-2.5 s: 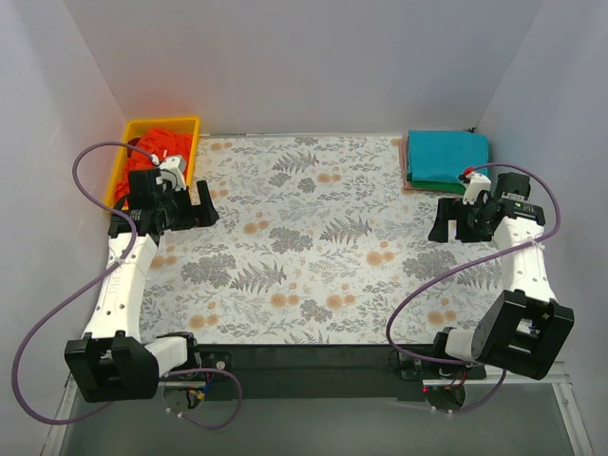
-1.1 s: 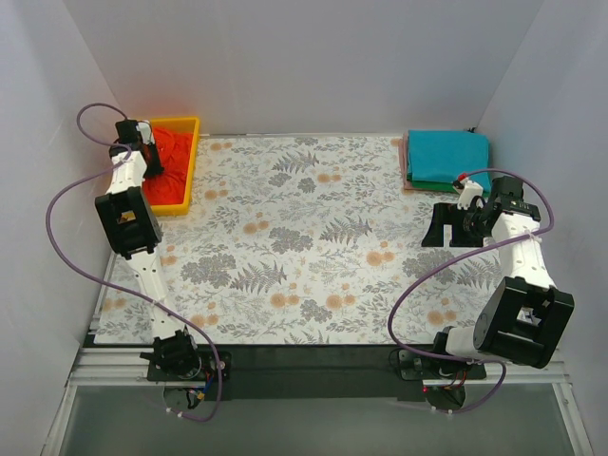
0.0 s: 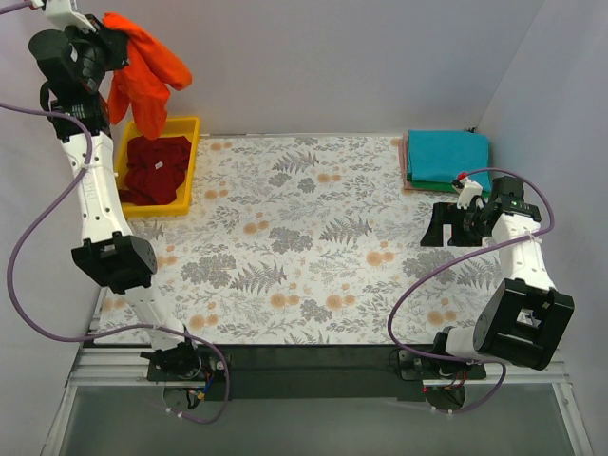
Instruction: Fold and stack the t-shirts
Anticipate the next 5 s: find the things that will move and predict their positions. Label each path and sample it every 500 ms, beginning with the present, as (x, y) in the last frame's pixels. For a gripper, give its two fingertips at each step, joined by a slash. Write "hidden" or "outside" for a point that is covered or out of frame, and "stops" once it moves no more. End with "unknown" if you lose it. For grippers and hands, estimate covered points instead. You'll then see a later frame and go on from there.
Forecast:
orange t-shirt: (144, 74) (275, 181) (294, 256) (295, 257) (295, 257) (295, 257) (301, 241) (309, 188) (320, 121) (332, 215) (327, 221)
robot's left gripper: (124, 31)/(126, 31) (227, 130)/(247, 131) (219, 211)/(240, 215) (233, 250)/(251, 255) (225, 273)/(242, 279) (231, 273)/(242, 277) (245, 272)/(246, 273) (232, 201)/(234, 202) (196, 78)/(198, 78) (198, 159)/(203, 163) (201, 232)/(222, 250)
robot's right gripper: (422, 243)/(447, 243) (422, 242)/(447, 241) (405, 239)/(428, 234) (376, 228)/(395, 219) (367, 227)/(380, 218) (374, 228)/(377, 226) (377, 228)/(377, 228) (392, 184)/(392, 184) (414, 89)/(414, 89) (426, 151)/(430, 147) (406, 255)/(417, 227)

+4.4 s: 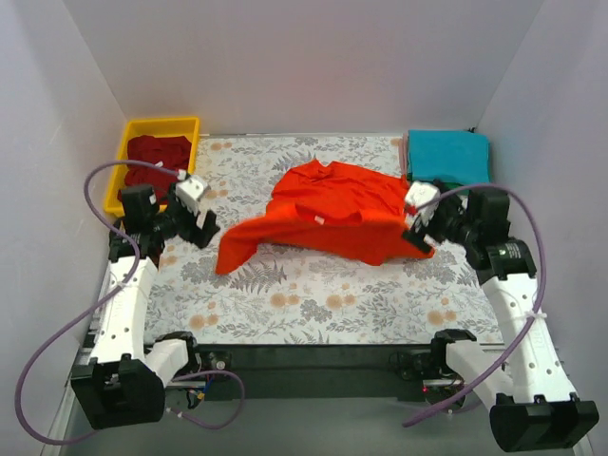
orange t-shirt: (333, 214) (327, 220) (325, 225) (322, 226) (322, 229) (321, 248) (318, 261) (317, 270) (319, 281) stops
robot's left gripper: (197, 208)/(220, 226) (209, 233)/(227, 246) (223, 258)/(237, 264) (228, 239)/(230, 240) (239, 215)/(250, 223) (274, 250)/(277, 253) (234, 269)/(234, 271) (206, 279)/(207, 280) (210, 228)/(219, 238) (238, 254)/(250, 264) (240, 255)/(252, 264)
robot's right gripper: (404, 230)/(423, 199) (399, 225)/(404, 214) (372, 248)/(377, 242) (364, 260)/(364, 260) (361, 273)/(361, 273) (348, 301)/(348, 301) (356, 243)/(358, 240) (371, 274)/(371, 273) (366, 237)/(369, 233) (380, 229)/(385, 226) (381, 231)/(383, 230)

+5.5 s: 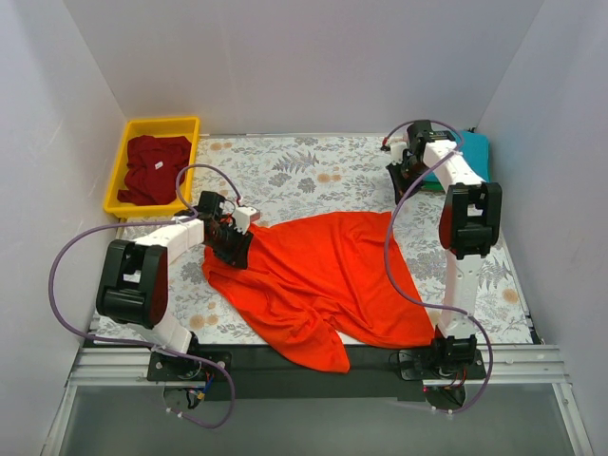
robot's left gripper: (240, 263)/(247, 267) (240, 261)/(248, 266) (240, 261)/(249, 266) (236, 256)/(244, 261) (205, 210)/(219, 213) (215, 221)/(229, 222) (210, 227)/(228, 227) (219, 239)/(226, 238) (280, 266)/(281, 268) (234, 294)/(239, 300) (221, 233)/(231, 238)
robot's right gripper: (396, 203)/(396, 203) (387, 218)/(397, 213) (385, 215)/(393, 211) (390, 206)/(390, 206) (391, 199)/(391, 199) (392, 203)/(392, 203) (393, 205)/(393, 205) (394, 205)/(394, 205) (395, 208)/(395, 208) (399, 226)/(399, 226) (401, 238)/(401, 238)

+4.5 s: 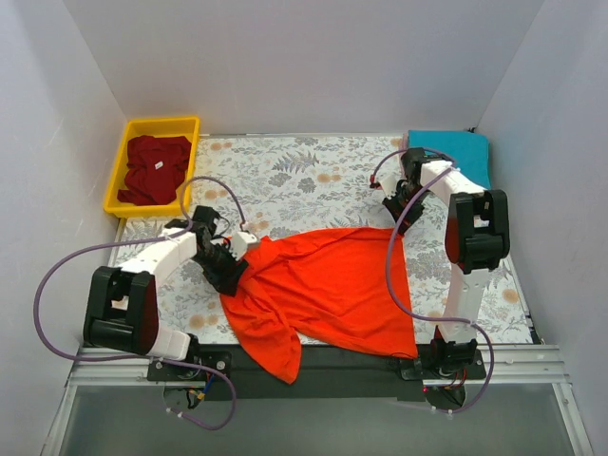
orange t-shirt: (323, 294) (322, 294) (321, 294) (320, 294) (320, 294) (320, 294) (320, 294) (320, 293) (317, 286) (315, 217) (341, 126)
robot's left gripper: (228, 285)/(235, 294) (220, 236)/(232, 240) (238, 248)/(240, 249) (278, 286)/(284, 302) (256, 263)/(263, 272) (287, 269)/(294, 282) (292, 265)/(299, 277) (298, 266)/(299, 268) (261, 205)/(263, 206) (202, 142)/(204, 142) (161, 42)/(164, 43)
robot's right gripper: (401, 233)/(401, 233) (401, 238)/(401, 238) (400, 236)/(400, 236) (400, 235)/(400, 235) (399, 235)/(399, 235) (399, 235)/(399, 235) (399, 236)/(399, 236) (399, 236)/(399, 236) (405, 224)/(405, 224) (424, 151)/(424, 151) (488, 51)/(488, 51)

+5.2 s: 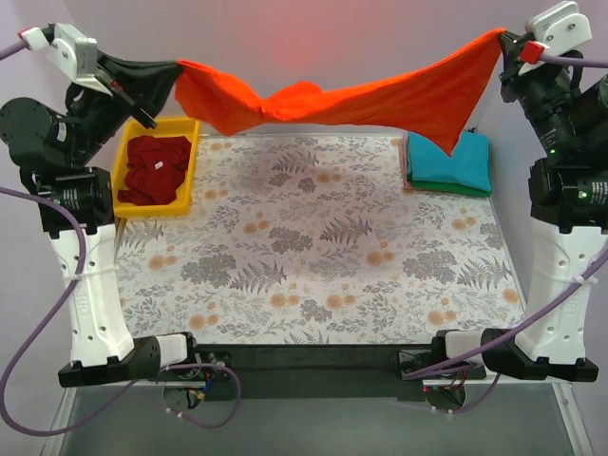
orange t-shirt: (356, 98) (336, 106) (316, 115) (315, 159) (318, 233) (314, 263) (309, 254) stops
robot's left gripper: (180, 60)/(182, 62) (140, 31)/(143, 31) (129, 22)/(132, 22) (69, 73)/(75, 75) (105, 79)/(109, 80) (197, 166)/(199, 166) (211, 136)/(222, 136) (203, 174)/(218, 174) (234, 187)/(241, 187) (238, 179)/(239, 179) (230, 166)/(242, 165)
robot's right gripper: (497, 32)/(497, 32) (476, 33)/(476, 33) (498, 11)/(498, 11) (577, 44)/(577, 44) (523, 54)/(523, 54) (415, 154)/(415, 154) (394, 145)/(401, 139) (403, 173)/(415, 163) (408, 236)/(408, 236) (412, 241)/(412, 241) (407, 239)/(409, 237)

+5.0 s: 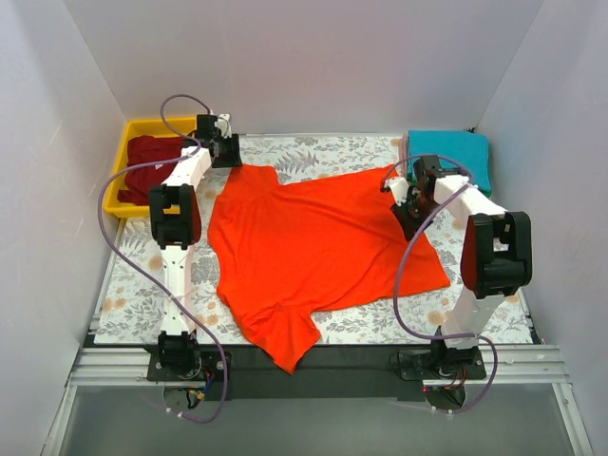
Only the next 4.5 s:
robot's left gripper: (230, 166)/(242, 165) (227, 211)/(237, 215) (221, 264)/(230, 266) (200, 229)/(211, 231) (206, 243)/(216, 246) (217, 295)/(223, 298) (207, 297)/(211, 300) (216, 259)/(220, 262) (212, 290)/(215, 292) (209, 246)/(220, 251)
robot's right gripper: (407, 239)/(409, 237) (411, 250)/(414, 248) (412, 268)/(414, 266) (400, 276)/(402, 273) (405, 271)/(407, 268) (421, 289)/(422, 287) (416, 307)/(419, 300) (408, 269)/(409, 266) (410, 284)/(411, 283) (398, 242)/(403, 235)

